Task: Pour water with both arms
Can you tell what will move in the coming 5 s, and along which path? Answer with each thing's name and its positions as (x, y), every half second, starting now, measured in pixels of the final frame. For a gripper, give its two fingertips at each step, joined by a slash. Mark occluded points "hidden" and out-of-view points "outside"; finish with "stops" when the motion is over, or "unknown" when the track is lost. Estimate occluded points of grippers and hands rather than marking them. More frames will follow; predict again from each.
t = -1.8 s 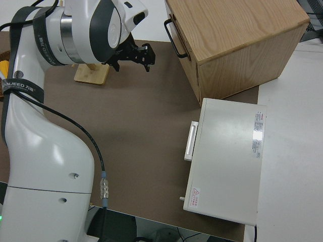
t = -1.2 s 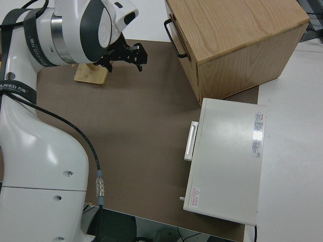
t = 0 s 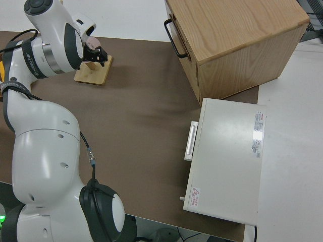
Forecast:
pink mug: (91, 47) (91, 47) (91, 47) (91, 47) (91, 47) (92, 47) (94, 48) (100, 47) (107, 46) (115, 45) (119, 55)
right gripper: (80, 66)/(103, 66) (82, 59)/(104, 58) (85, 52)/(104, 50) (86, 49)/(102, 47) (87, 49)/(99, 48) (90, 49)/(98, 47) (94, 48)/(101, 46) (101, 46)/(106, 44) (108, 44)/(113, 42) (116, 41)/(122, 40) (122, 52)/(128, 51)

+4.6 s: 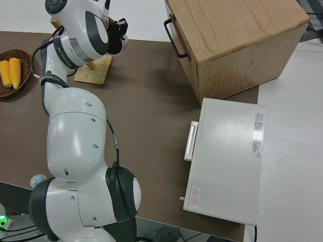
pink mug: (117, 44) (120, 57) (105, 77) (81, 98) (67, 100) (53, 103) (45, 104) stops
right gripper: (118, 41)/(124, 39) (123, 54)/(129, 54) (108, 75)/(114, 75) (84, 98)/(89, 99) (70, 102)/(75, 103) (55, 106)/(60, 107) (46, 108)/(51, 109) (44, 106)/(51, 108) (42, 104)/(51, 107) (38, 99)/(53, 102) (45, 90)/(67, 94)

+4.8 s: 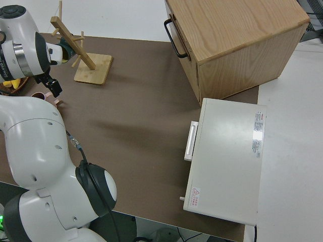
right gripper: (34, 92)/(56, 97) (61, 87)/(84, 90) (87, 81)/(113, 84) (105, 78)/(133, 78) (108, 78)/(137, 77) (108, 78)/(137, 77) (108, 79)/(137, 78) (110, 78)/(139, 77) (112, 77)/(142, 77) stops
left gripper: outside outside outside outside (10, 110)/(10, 98) outside outside outside outside (18, 111)/(20, 98) (18, 110)/(20, 98)

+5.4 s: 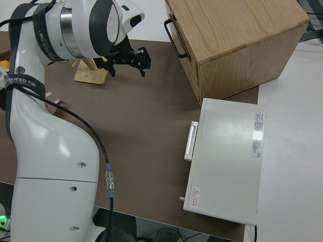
left gripper: (17, 110)/(20, 98) (17, 110)/(20, 98) (16, 110)/(20, 99) (16, 110)/(20, 99) (16, 110)/(20, 99) (16, 110)/(20, 99) (16, 110)/(20, 99) (16, 110)/(19, 99) (15, 110)/(18, 98) (15, 110)/(17, 98) (13, 109)/(13, 97)

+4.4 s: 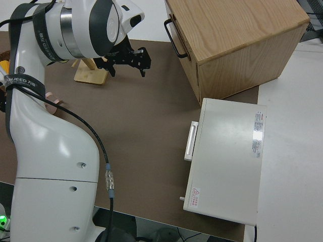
left gripper: (15, 110)/(18, 98) (13, 109)/(14, 97) (11, 109)/(10, 96) outside outside outside outside outside outside outside outside

